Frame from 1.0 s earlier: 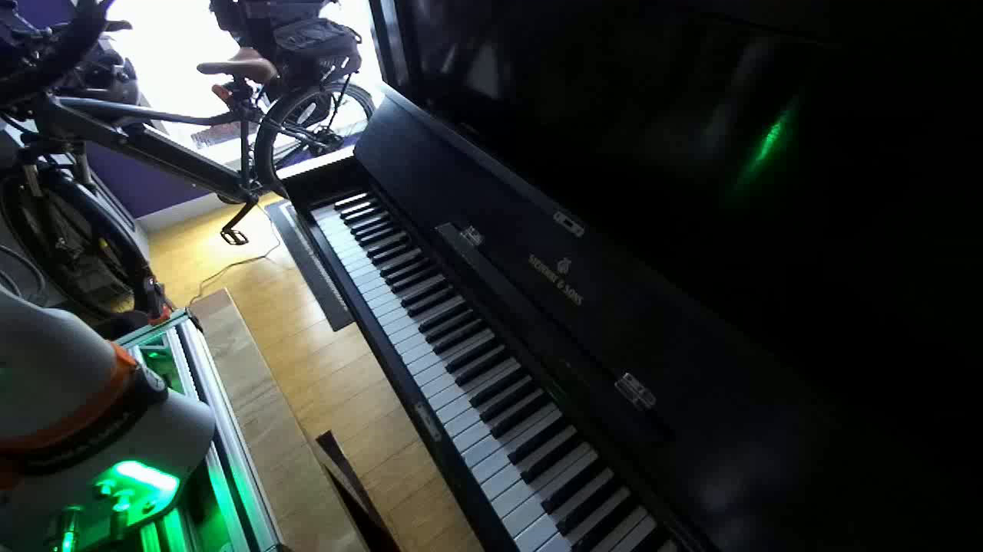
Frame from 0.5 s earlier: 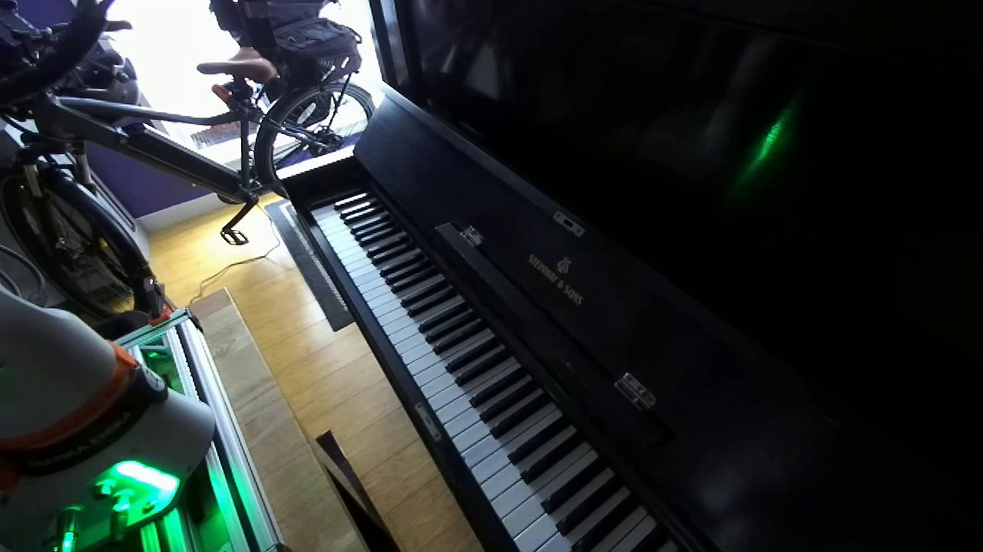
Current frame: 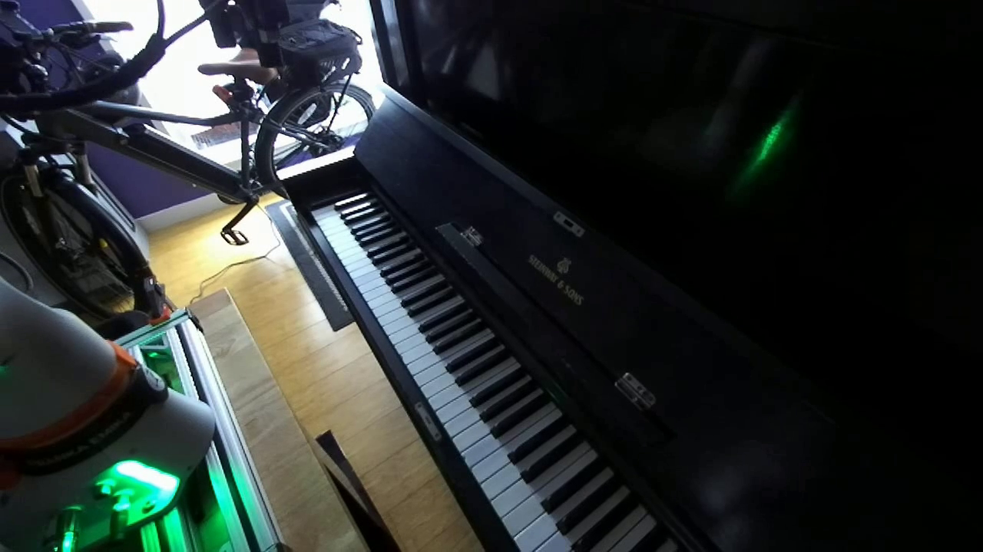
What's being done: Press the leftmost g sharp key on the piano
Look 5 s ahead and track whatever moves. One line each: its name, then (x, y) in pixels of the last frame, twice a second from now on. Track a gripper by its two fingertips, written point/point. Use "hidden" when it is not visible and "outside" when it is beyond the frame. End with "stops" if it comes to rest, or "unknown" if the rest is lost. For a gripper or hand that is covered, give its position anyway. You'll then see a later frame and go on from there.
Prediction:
gripper: (272, 65)/(231, 49) (283, 125)/(234, 112) (289, 130)/(239, 117) (327, 163)/(286, 151) (343, 185)/(305, 173) (354, 201)/(322, 189) (361, 218)/(350, 214) (363, 222)/(362, 221) (366, 223)/(365, 223) stops

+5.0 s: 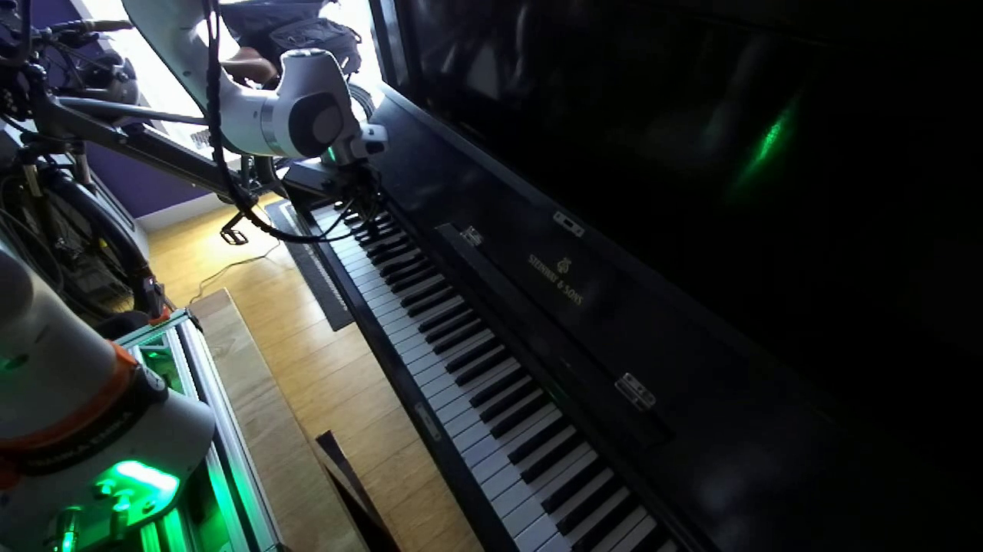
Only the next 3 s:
gripper: (371, 227)/(371, 227) (372, 228)/(371, 228) (374, 225)/(374, 225) (379, 213)/(370, 211) (360, 190)/(329, 183) (340, 133)/(296, 131) (311, 61)/(261, 62)

